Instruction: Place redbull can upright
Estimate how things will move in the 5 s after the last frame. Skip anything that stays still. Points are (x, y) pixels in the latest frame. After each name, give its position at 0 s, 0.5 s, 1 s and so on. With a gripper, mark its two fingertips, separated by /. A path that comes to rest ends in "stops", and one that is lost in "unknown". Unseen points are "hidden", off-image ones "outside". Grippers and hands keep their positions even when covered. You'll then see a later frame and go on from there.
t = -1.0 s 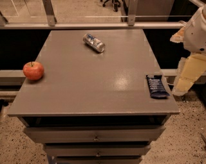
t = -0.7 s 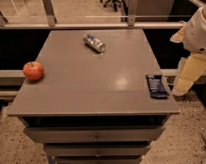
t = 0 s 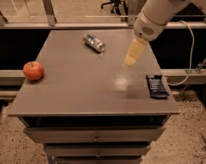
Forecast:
silver and blue Red Bull can: (94, 43) (94, 43) (94, 43) (94, 43) (94, 43) (94, 43) (94, 43) (93, 44) (91, 46) (94, 44) (98, 35)
robot gripper with yellow fingers: (127, 66)/(136, 34) (114, 61)/(127, 31) (103, 54)/(120, 26) (88, 45)/(109, 21) (80, 43)/(104, 25) (77, 45)/(102, 32) (78, 49)/(101, 36) (79, 51)/(98, 39) (82, 49)/(94, 41) (87, 47)/(95, 39) (90, 38)/(99, 29)

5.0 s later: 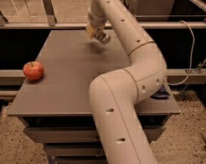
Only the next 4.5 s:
silver and blue Red Bull can: (98, 35) (110, 11) (121, 1) (123, 12) (120, 27) (123, 34) (124, 40) (124, 44) (124, 46) (126, 49)
robot gripper with yellow fingers: (90, 38)/(99, 29) (97, 17)/(106, 9) outside (113, 12)/(122, 6) (112, 24)/(121, 18) (115, 32)/(124, 25) (118, 40)/(126, 32) (118, 44)/(127, 35) (119, 47)/(127, 38) (120, 52)/(128, 42)

